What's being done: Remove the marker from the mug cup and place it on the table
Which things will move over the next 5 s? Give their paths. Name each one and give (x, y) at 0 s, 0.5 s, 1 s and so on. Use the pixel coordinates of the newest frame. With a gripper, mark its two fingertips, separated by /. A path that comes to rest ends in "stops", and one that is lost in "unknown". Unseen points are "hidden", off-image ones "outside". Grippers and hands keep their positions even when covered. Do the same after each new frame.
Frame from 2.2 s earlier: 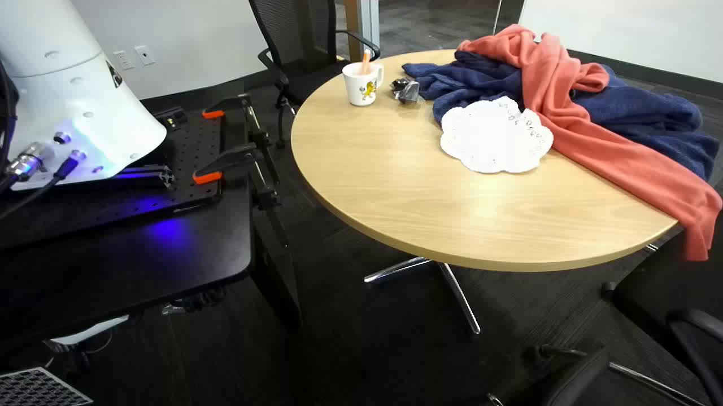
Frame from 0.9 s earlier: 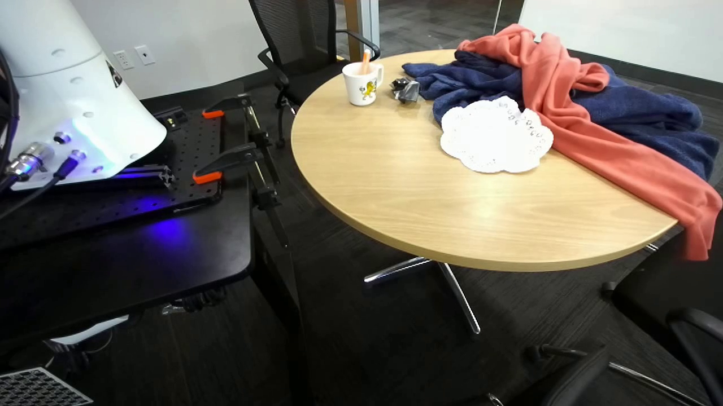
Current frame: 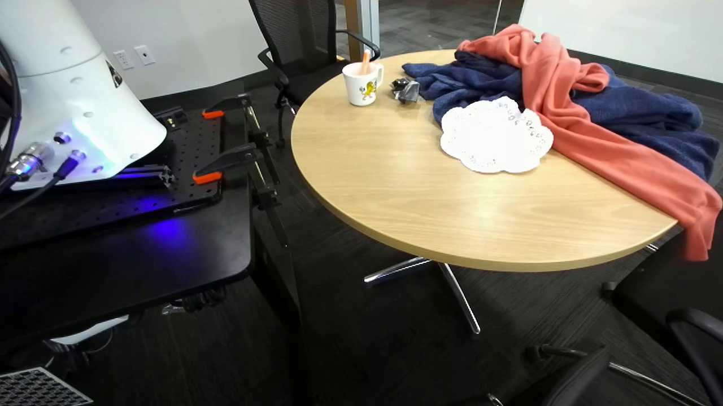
gripper: outside outside outside outside (357, 13)/(327, 11) (363, 26)/(334, 22) (363, 28)/(334, 25) (364, 38)/(334, 37) (371, 46)/(342, 45) (373, 59)/(355, 58) (371, 65)/(356, 64)

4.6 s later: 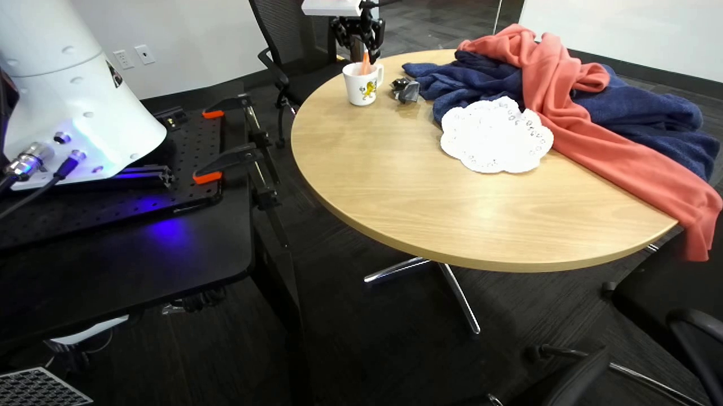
orange marker: (364, 74) (364, 74) (364, 74) (364, 72) (363, 63) (364, 29) (393, 17) (402, 29) (397, 58) (393, 88) (387, 112)
gripper: (373, 61)/(356, 60) (370, 66)/(356, 65) (370, 71)/(357, 69) (369, 71)/(363, 70) (368, 58)/(363, 58) (368, 17)/(363, 17) outside/(396, 0) (409, 16)/(404, 17) (402, 55)/(398, 55) (401, 91)/(397, 90) (394, 114)/(391, 112)

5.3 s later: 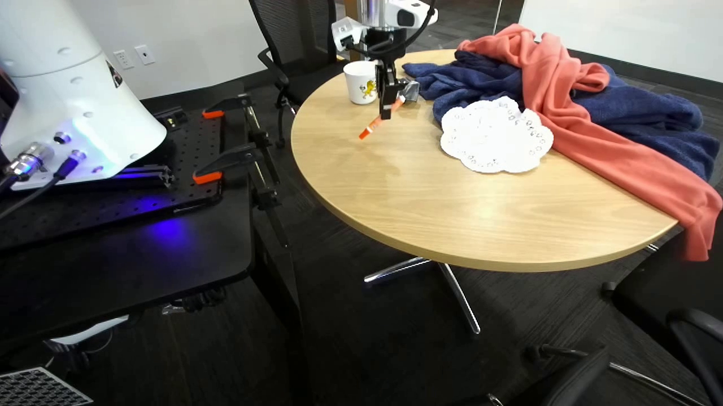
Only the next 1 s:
orange marker: (382, 117) (379, 124) (384, 137)

